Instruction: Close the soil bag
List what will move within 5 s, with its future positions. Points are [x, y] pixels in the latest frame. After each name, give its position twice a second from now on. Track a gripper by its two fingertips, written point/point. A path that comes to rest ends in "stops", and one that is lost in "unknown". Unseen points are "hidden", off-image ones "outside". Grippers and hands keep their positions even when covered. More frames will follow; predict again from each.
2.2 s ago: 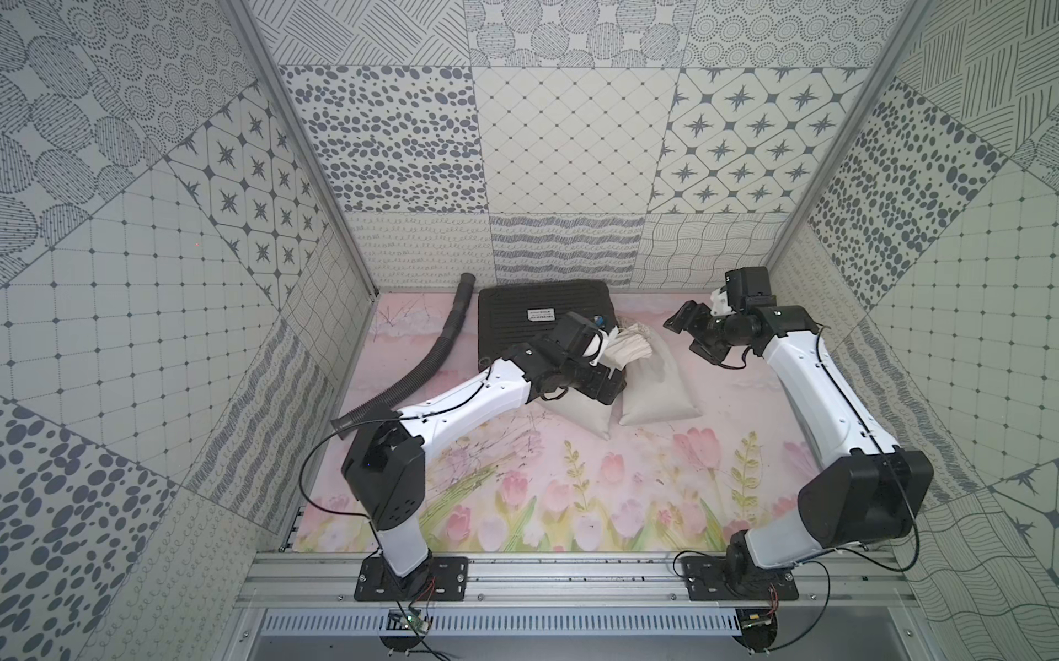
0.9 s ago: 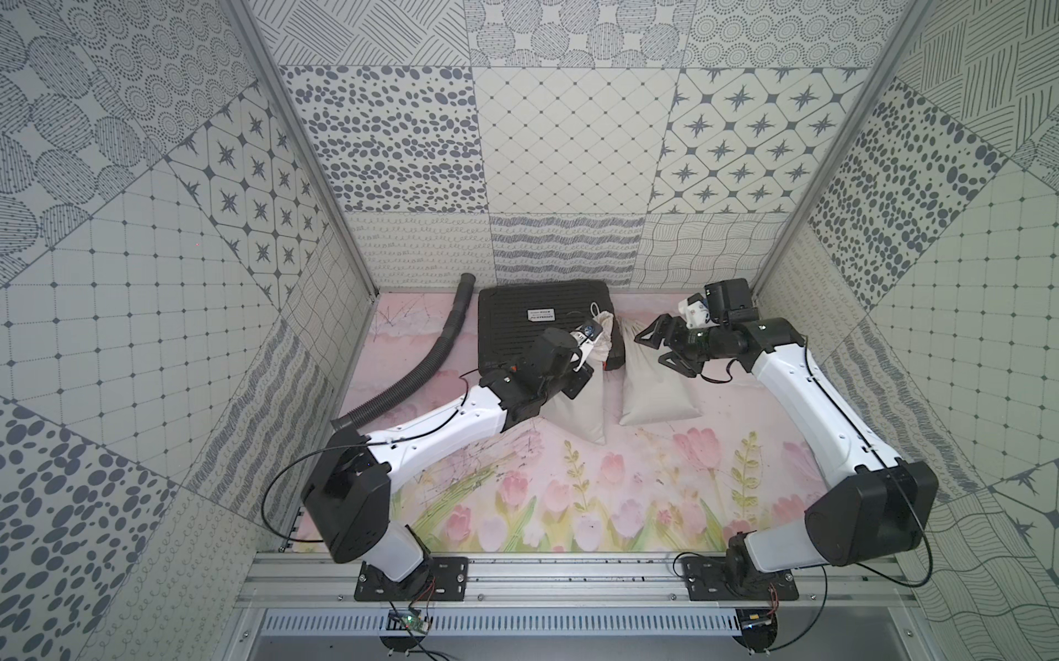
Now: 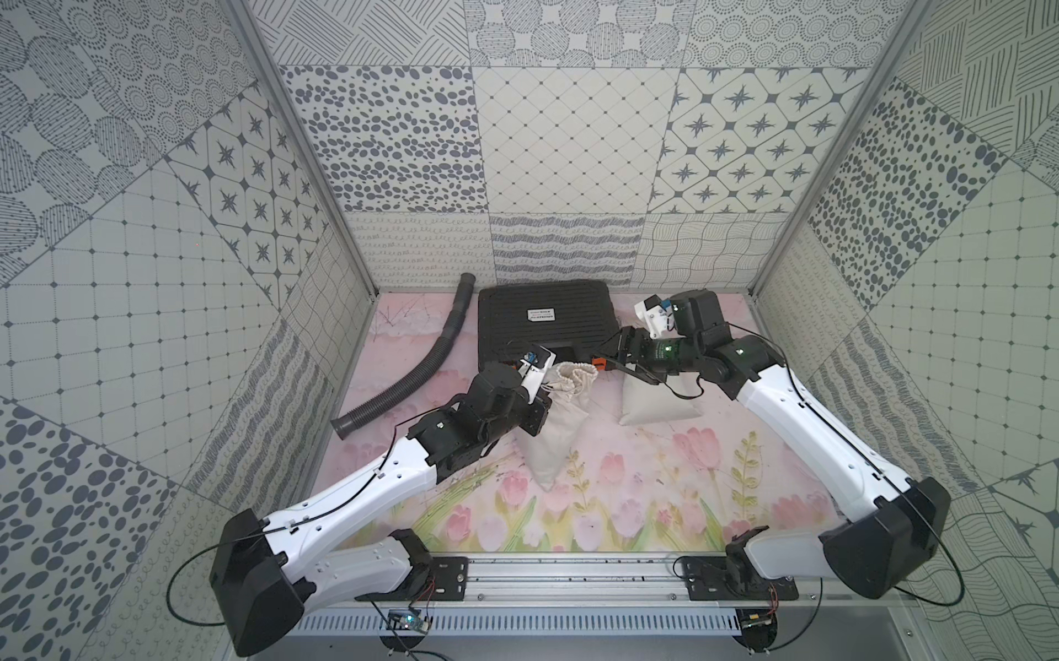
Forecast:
cream drawstring soil bag: [556, 423] [539, 433] [543, 433] [541, 440] [541, 440] [541, 440] [542, 438] [549, 431] [567, 403] [559, 398] [563, 406]
robot's left gripper: [548, 386]/[548, 386] [553, 387]/[553, 387] [554, 389]/[554, 389] [560, 393]/[560, 393] [564, 397]/[564, 397] [564, 398]/[564, 398] [564, 399]/[564, 399] [557, 398]/[557, 398] [520, 376]/[554, 397] [543, 316]/[584, 341] [582, 301]/[600, 312]
robot's right gripper: [595, 353]/[615, 366] [578, 392]/[600, 401] [573, 367]/[592, 378] [577, 381]/[606, 382] [582, 399]/[593, 365] [571, 400]/[573, 373] [566, 389]/[567, 389] [587, 342]/[588, 342] [580, 279]/[580, 278] [573, 270]/[574, 270] [583, 266]/[584, 265]

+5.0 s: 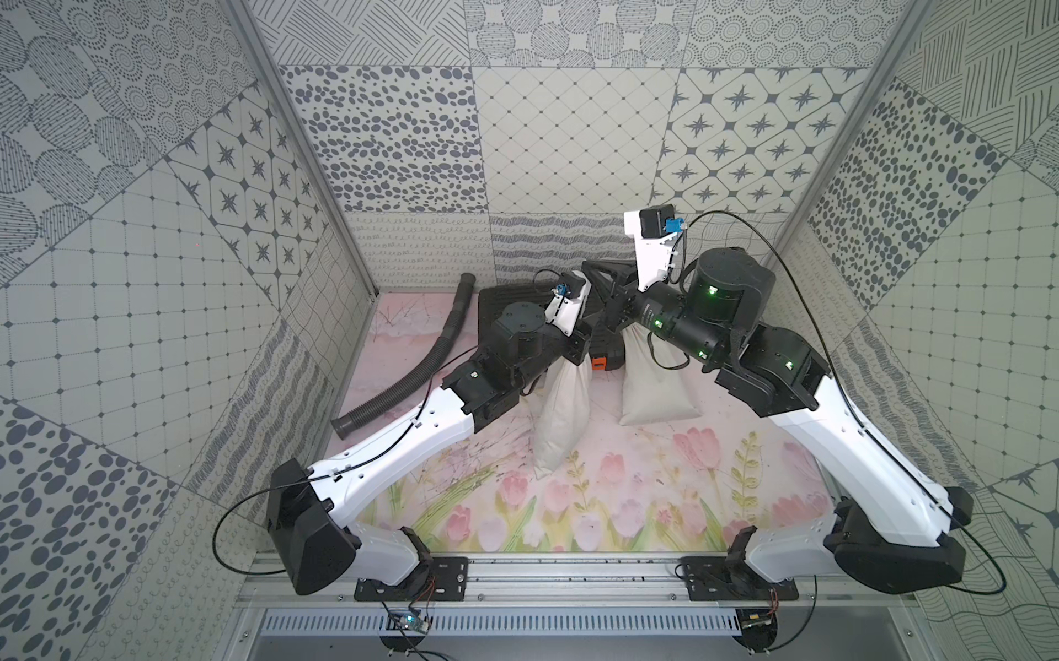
cream drawstring soil bag: [563, 407] [579, 365] [577, 369] [574, 381] [574, 389] [577, 378] [583, 377] stops
robot's left gripper: [582, 301]/[600, 312] [583, 320]/[599, 329] [584, 326]/[585, 326] [554, 331]/[590, 352] [565, 297]/[596, 315] [598, 302]/[598, 302] [607, 300]/[608, 300] [613, 303]/[613, 303] [621, 314]/[622, 315] [621, 328]/[622, 329] [619, 332]/[621, 333]
robot's right gripper: [583, 266]/[584, 265] [601, 248]/[601, 248] [602, 254]/[603, 254] [611, 233]/[611, 233] [604, 234]/[605, 233] [599, 232]/[600, 232] [593, 229]/[593, 229] [596, 229]/[596, 229] [597, 231]/[598, 231] [609, 235]/[610, 235] [625, 229]/[626, 229]

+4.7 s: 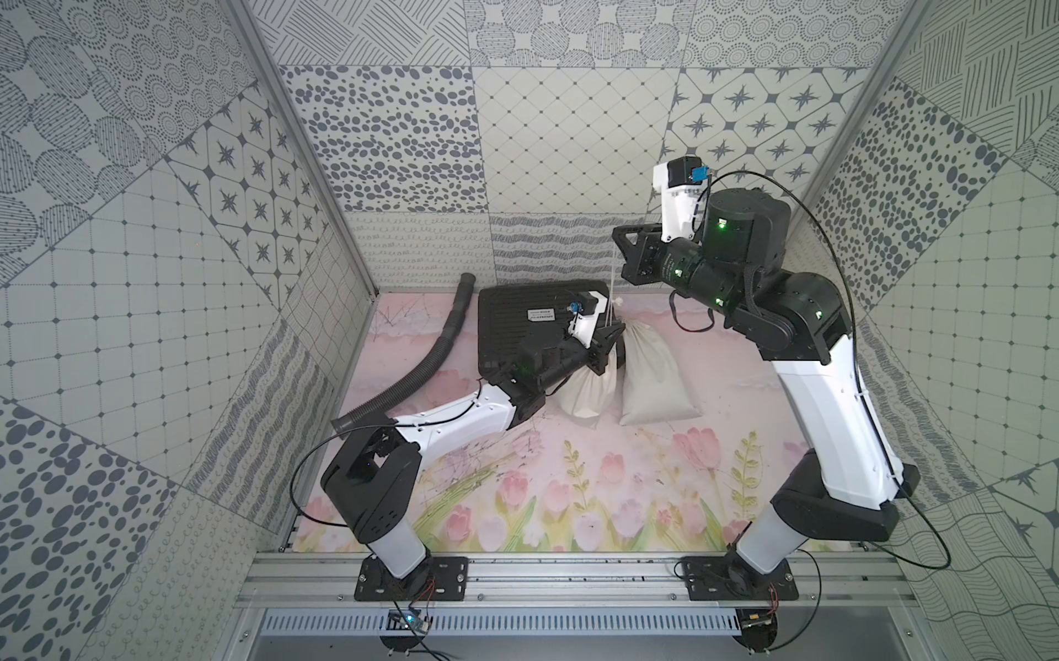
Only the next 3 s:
robot's left gripper: [619, 328]/[623, 331] [606, 339]/[624, 352] [543, 366]/[576, 391] [472, 393]/[514, 400] [438, 409]/[479, 407] [431, 401]/[468, 398] [442, 399]/[476, 400]
robot's right gripper: [615, 231]/[616, 231] [632, 206]/[632, 206] [655, 234]/[657, 234] [683, 297]/[724, 307] [700, 379]/[739, 388] [684, 380]/[720, 383] [676, 371]/[712, 372]

